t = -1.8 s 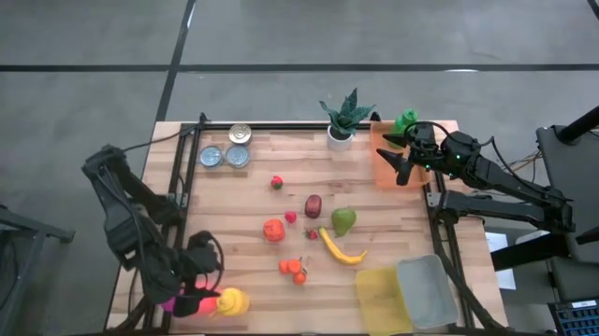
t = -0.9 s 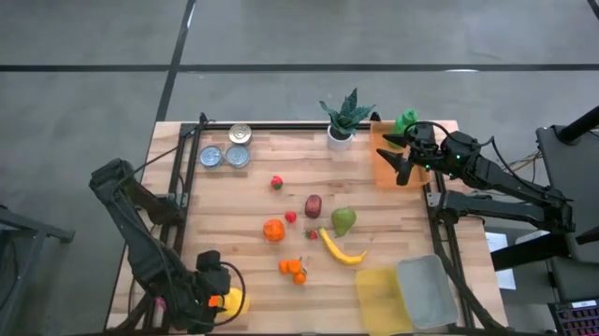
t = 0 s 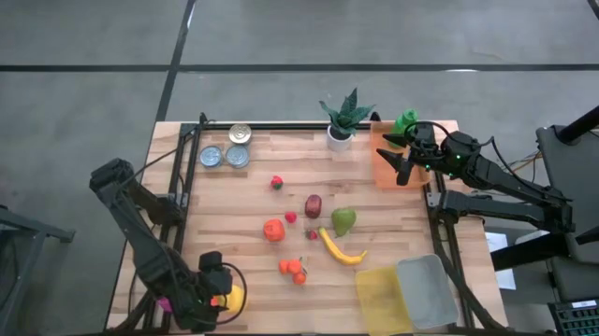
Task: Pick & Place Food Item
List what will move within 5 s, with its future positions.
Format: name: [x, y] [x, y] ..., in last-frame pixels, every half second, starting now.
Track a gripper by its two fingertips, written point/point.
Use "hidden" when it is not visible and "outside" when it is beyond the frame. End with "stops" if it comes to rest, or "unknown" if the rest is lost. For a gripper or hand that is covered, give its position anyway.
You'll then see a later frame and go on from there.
yellow squeeze bottle: [229, 299] [228, 299] [231, 301] [250, 281] [274, 234] [289, 187] [294, 162] [299, 168] [301, 173] stops
robot's left gripper: [229, 285]/[228, 308] [230, 288]/[229, 306] [232, 289]/[231, 307] [242, 268]/[242, 286] [269, 215]/[275, 229] [281, 170]/[289, 182] [284, 142]/[291, 152] [296, 159]/[303, 168] [298, 160]/[305, 169] [297, 159]/[306, 169] [301, 152]/[310, 163]

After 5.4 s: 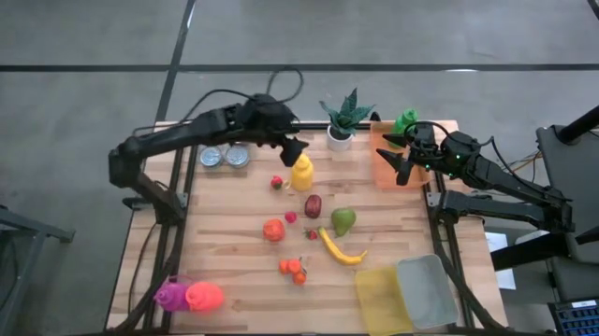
robot's left gripper: [298, 129]/[307, 143] [261, 120]/[268, 136] [231, 130]/[237, 145] [230, 131]/[236, 145] [232, 136]/[238, 149] [233, 148]/[240, 162] [233, 148]/[240, 162] [233, 148]/[240, 162] [233, 150]/[240, 164] stops
robot's right gripper: [377, 150]/[382, 137] [377, 150]/[382, 137] [377, 150]/[382, 137] [377, 150]/[382, 137] [377, 150]/[382, 137] [377, 150]/[382, 137] [377, 149]/[382, 137] [378, 138]/[383, 127] [344, 131]/[350, 119] [312, 143]/[317, 130] [299, 153]/[303, 137]

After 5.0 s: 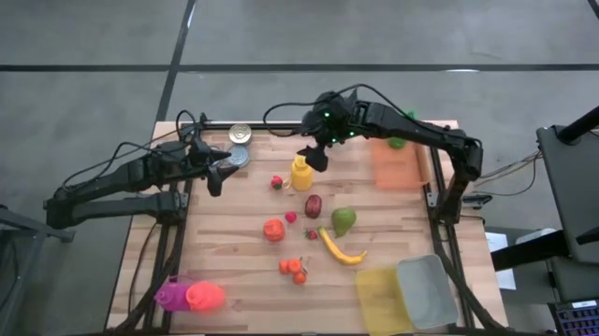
yellow squeeze bottle: [301, 173] [301, 173] [301, 173] [301, 173] [301, 173] [301, 173] [301, 173] [301, 173] [302, 170] [313, 159] [355, 148]
robot's right gripper: [299, 153]/[303, 137] [299, 166]/[301, 146] [301, 173]/[300, 152] [304, 174]/[299, 153] [302, 176]/[297, 155] [301, 175]/[297, 154] [302, 175]/[298, 154] [301, 172]/[298, 157] [301, 171]/[299, 159] [314, 152]/[318, 141] [364, 139]/[372, 130]

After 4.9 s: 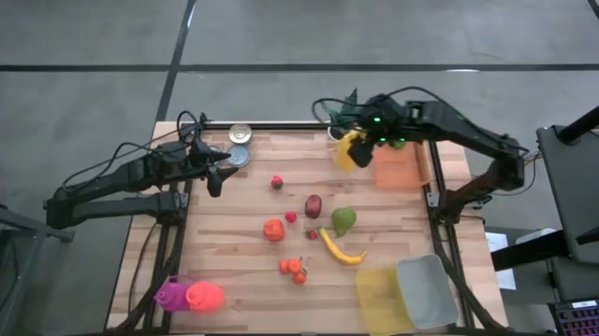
yellow squeeze bottle: [349, 150] [377, 140] [388, 132] stops
robot's right gripper: [353, 141]/[361, 132] [388, 131]/[399, 123] [393, 121]/[405, 116] [389, 115]/[400, 113] [389, 119]/[401, 116] [386, 123]/[399, 120] [381, 119]/[396, 115] [387, 111]/[402, 106] [390, 123]/[400, 113] [388, 151]/[391, 136] [390, 154]/[393, 138]

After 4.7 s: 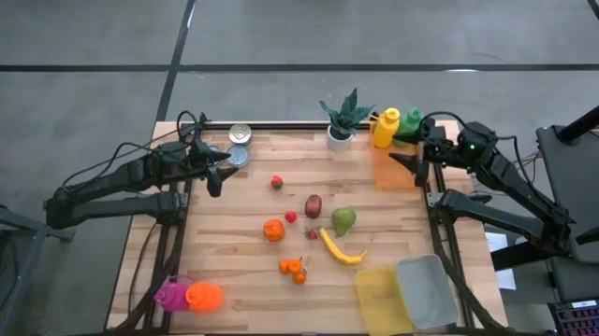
robot's left gripper: [231, 155]/[238, 169] [231, 155]/[238, 169] [231, 155]/[238, 169] [231, 183]/[229, 193] [222, 187]/[226, 199] [201, 205]/[208, 220] [201, 238]/[210, 253] [206, 251]/[211, 270] [196, 274]/[194, 297] [197, 285]/[194, 309] [198, 279]/[196, 302]

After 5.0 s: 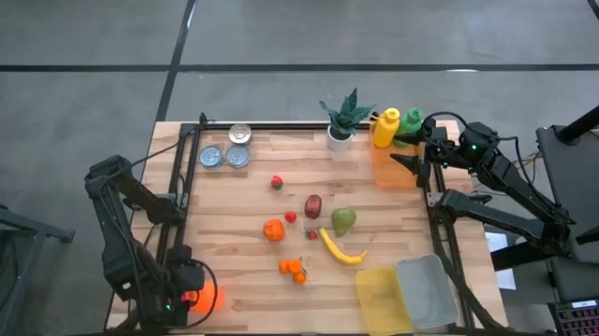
orange squeeze bottle: [205, 297] [205, 297] [205, 297] [205, 297] [205, 297] [205, 297] [206, 296] [207, 295] [218, 286] [228, 276] [264, 226]
robot's left gripper: [198, 279]/[196, 302] [198, 279]/[196, 301] [197, 280]/[195, 303] [198, 289]/[185, 311] [201, 285]/[189, 305] [205, 284]/[193, 304] [206, 284]/[196, 302] [207, 285]/[198, 300] [208, 282]/[201, 298] [226, 256]/[225, 273] [260, 201]/[266, 213]

